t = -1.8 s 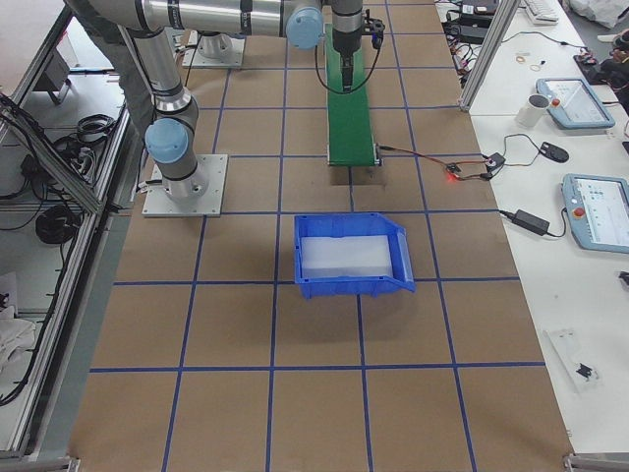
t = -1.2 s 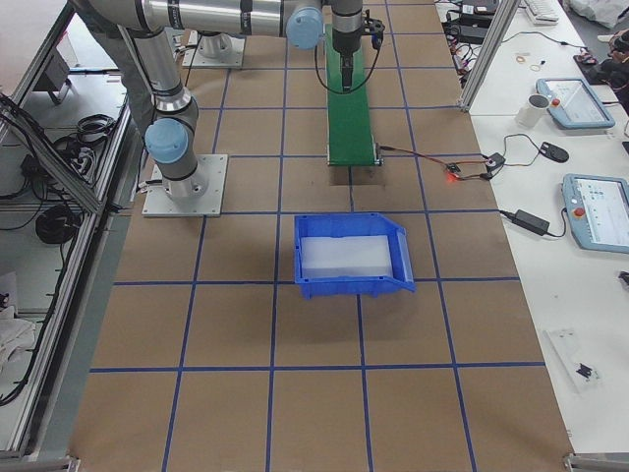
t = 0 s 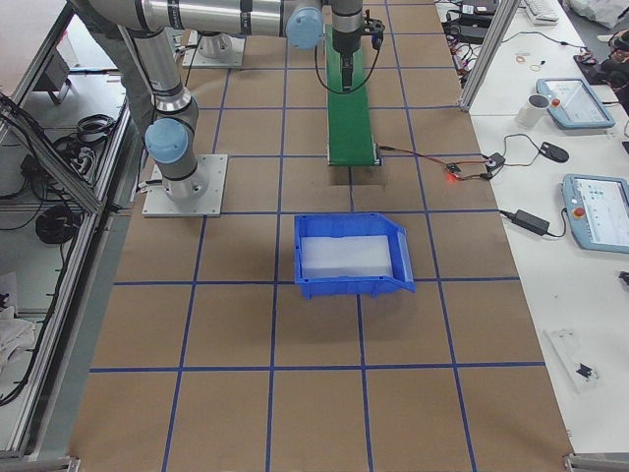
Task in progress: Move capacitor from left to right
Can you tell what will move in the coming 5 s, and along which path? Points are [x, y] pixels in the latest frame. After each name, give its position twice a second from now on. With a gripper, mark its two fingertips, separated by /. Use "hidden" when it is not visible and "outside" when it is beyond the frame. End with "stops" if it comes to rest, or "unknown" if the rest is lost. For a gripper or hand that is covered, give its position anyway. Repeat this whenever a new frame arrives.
robot's left gripper: outside outside outside outside outside outside outside [345, 14]/[346, 18] [350, 29]/[351, 34] [351, 35]/[352, 40] [350, 37]/[351, 41]

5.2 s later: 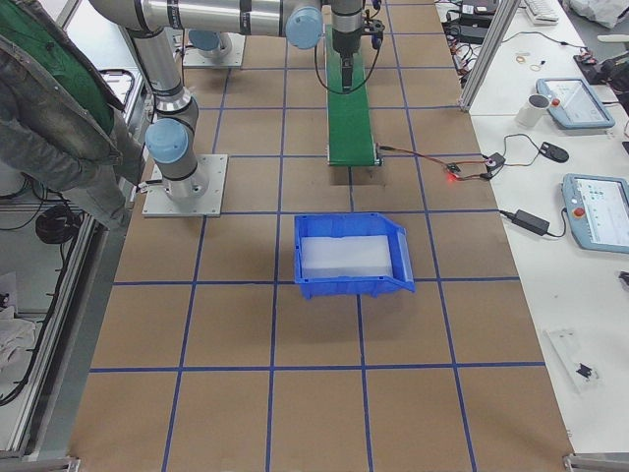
robot's left gripper: [350, 37]/[351, 42] [341, 41]/[343, 48] [339, 15]/[342, 27] outside outside outside outside outside outside stops
robot's right gripper: [346, 74]/[346, 93] [346, 74]/[346, 93] [346, 74]/[346, 93] [346, 74]/[347, 93] [346, 76]/[347, 96] [346, 82]/[348, 102] [343, 93]/[345, 114] [342, 99]/[344, 121] [354, 108]/[355, 130] stops

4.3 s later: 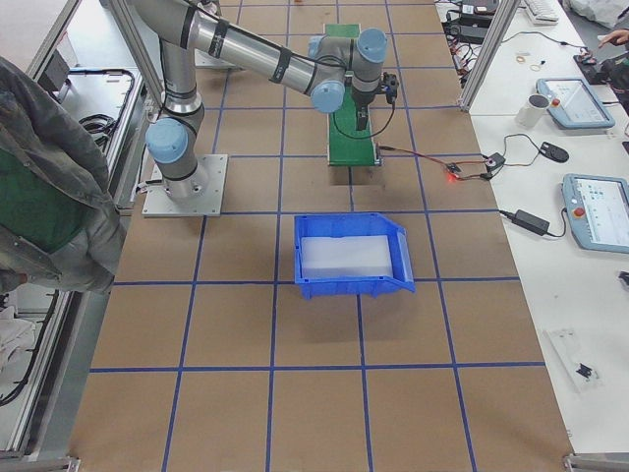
robot's right gripper: [358, 107]/[359, 129] [356, 105]/[355, 129] [354, 108]/[353, 132] [353, 111]/[352, 134] [353, 112]/[351, 134] [354, 112]/[353, 135] [358, 114]/[357, 137] [358, 115]/[357, 138] [354, 121]/[353, 141] [350, 130]/[350, 139] [358, 131]/[358, 138]

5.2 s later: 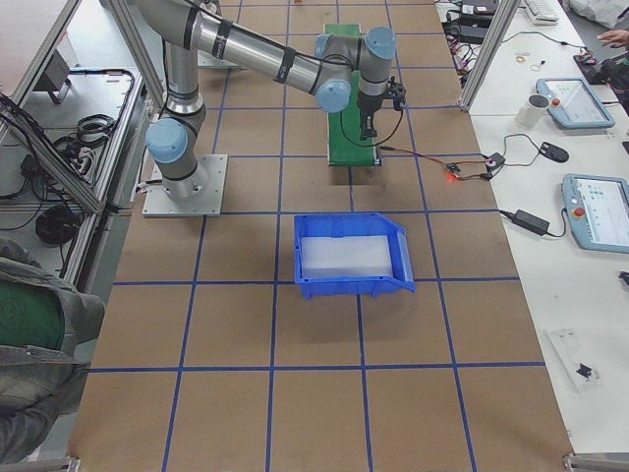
small dark capacitor: [369, 133] [363, 167] [359, 198] [357, 225] [354, 252] [355, 260] [357, 264] stops
robot's right gripper: [363, 132]/[363, 140] [359, 163]/[360, 171] [343, 205]/[345, 215] [342, 238]/[344, 248] [346, 251]/[348, 261] [345, 254]/[347, 263] [356, 253]/[358, 265] [361, 236]/[366, 263] [364, 209]/[370, 236] [354, 169]/[357, 194] [355, 121]/[358, 143]

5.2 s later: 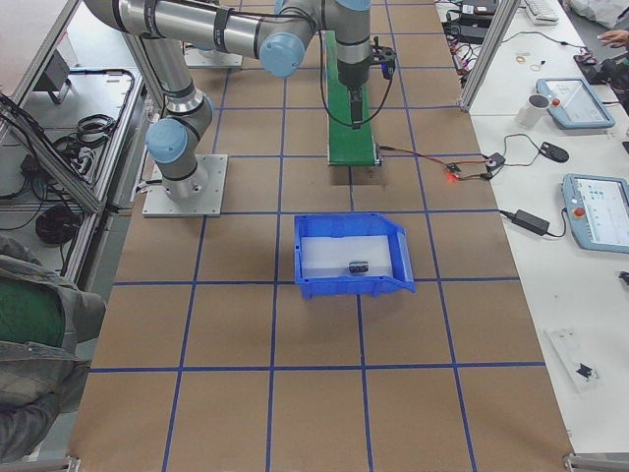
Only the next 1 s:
robot's right gripper: [355, 107]/[357, 128] [349, 81]/[350, 101] [344, 70]/[344, 89]

